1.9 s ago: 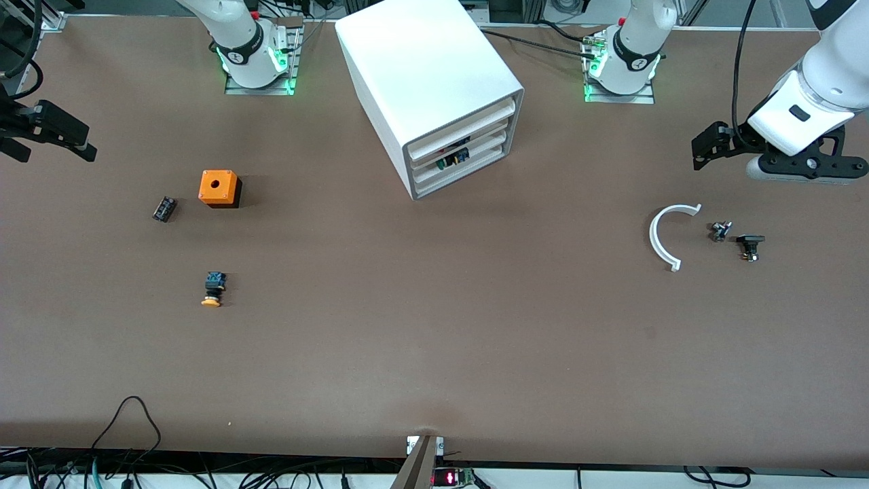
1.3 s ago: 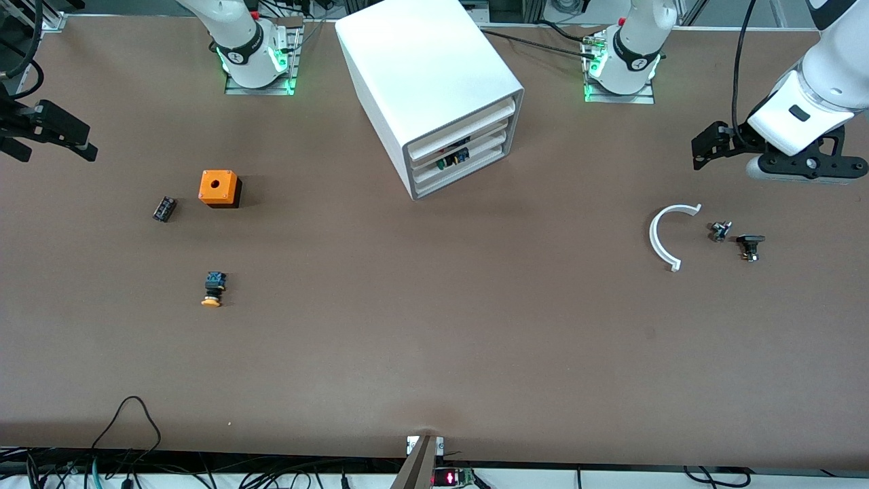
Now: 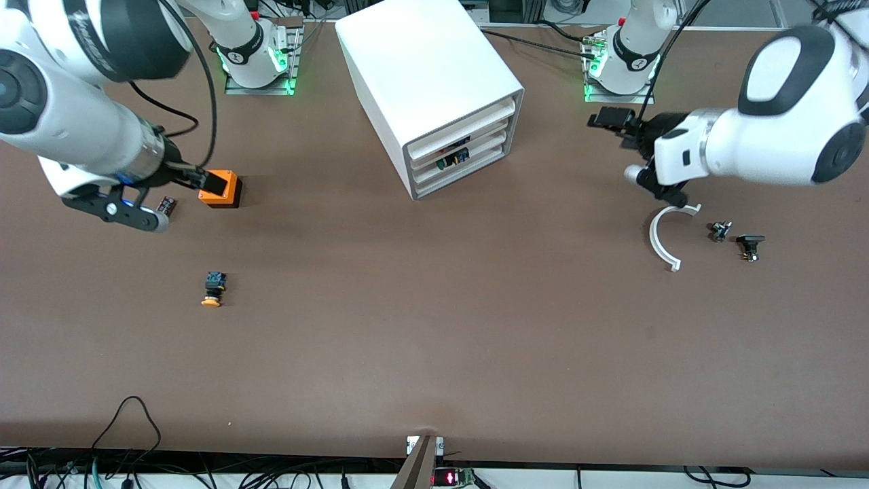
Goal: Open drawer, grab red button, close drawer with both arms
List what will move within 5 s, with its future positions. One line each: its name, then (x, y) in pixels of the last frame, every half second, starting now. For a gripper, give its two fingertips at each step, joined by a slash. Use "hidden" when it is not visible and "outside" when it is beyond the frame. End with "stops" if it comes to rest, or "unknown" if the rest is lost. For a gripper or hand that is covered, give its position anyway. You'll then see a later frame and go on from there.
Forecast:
white drawer: (443, 103) (443, 103) (443, 103) (443, 103) (444, 106) (459, 133) (472, 156) (482, 174) stops
red push button: hidden hidden hidden hidden hidden hidden (486, 187) (497, 206) stops
robot's left gripper: (591, 121)/(622, 141) (540, 142)/(552, 166) (509, 142)/(511, 157) (488, 131)/(488, 142) (476, 129)/(476, 131) (483, 139)/(483, 141) (515, 185)/(515, 187) (523, 195)/(524, 202) (569, 184)/(582, 202) (622, 193)/(652, 206) (669, 198)/(714, 210)
robot's right gripper: (167, 172)/(216, 188) (214, 214)/(257, 236) (266, 228)/(302, 255) (290, 241)/(322, 272) (317, 244)/(345, 278) (344, 248)/(368, 284) (379, 250)/(403, 284) (446, 221)/(472, 252) (487, 191)/(514, 218) (491, 187)/(516, 211) (497, 196)/(508, 207)

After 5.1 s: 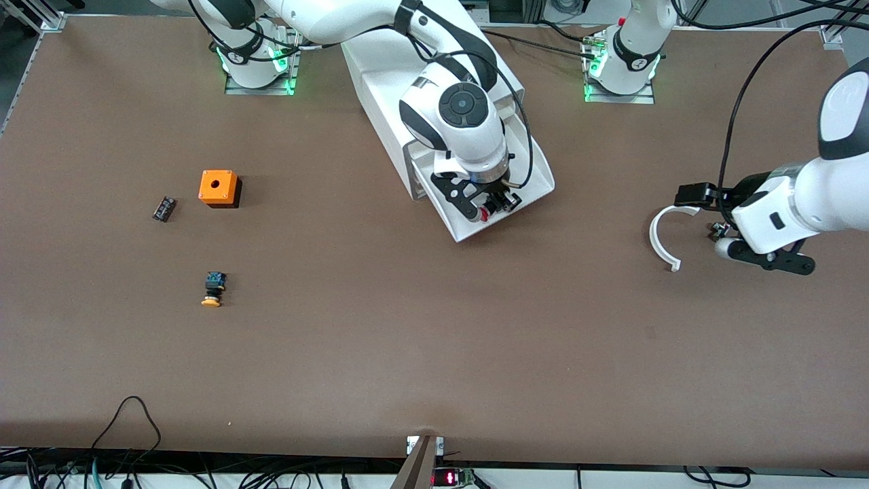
white drawer: (482, 174) (482, 174) (482, 174) (482, 174) (480, 171) (472, 158) (457, 133) (448, 115) (444, 106) stops
red push button: (493, 206) (443, 228) (332, 267) (261, 288) (257, 295) stops
robot's left gripper: (677, 201)/(724, 212) (683, 228)/(731, 234) (611, 253)/(652, 241) (541, 245)/(574, 226) (508, 232)/(541, 213) (488, 213)/(522, 197) (473, 187)/(508, 174) (462, 169)/(496, 157) (459, 164)/(492, 151) (458, 159)/(493, 147) (468, 161)/(504, 150)
robot's right gripper: (495, 195)/(506, 207) (446, 213)/(460, 224) (331, 248)/(349, 255) (254, 274)/(272, 274) (238, 291)/(255, 290) (253, 289)/(268, 288) (245, 289)/(270, 288) (198, 289)/(236, 290) (151, 263)/(195, 264) (114, 238)/(162, 241) (77, 192)/(132, 196)

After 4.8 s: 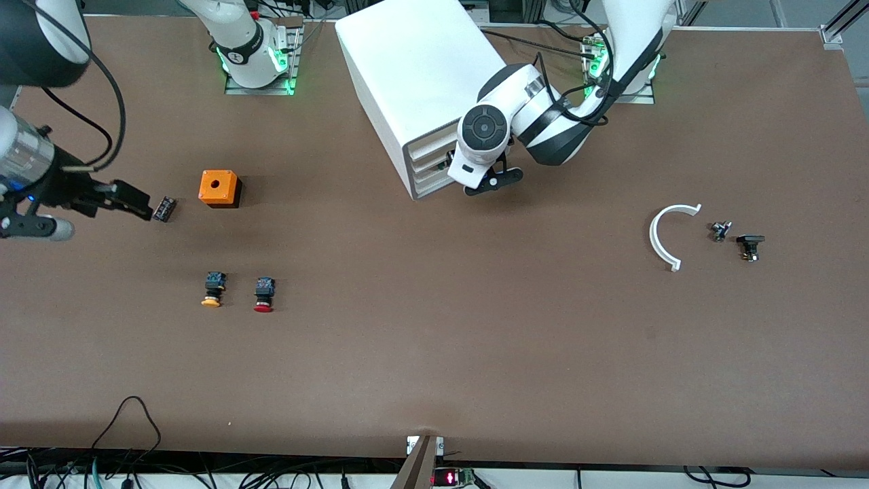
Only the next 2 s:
robot's left gripper: (461, 158)/(496, 146) (494, 175)/(534, 168) (579, 189)/(626, 191) (687, 192)/(742, 199) (721, 172)/(780, 175)
robot's right gripper: (96, 213)/(147, 216) (61, 175)/(118, 180) (49, 163)/(111, 168) (49, 154)/(112, 158) (49, 152)/(112, 156)

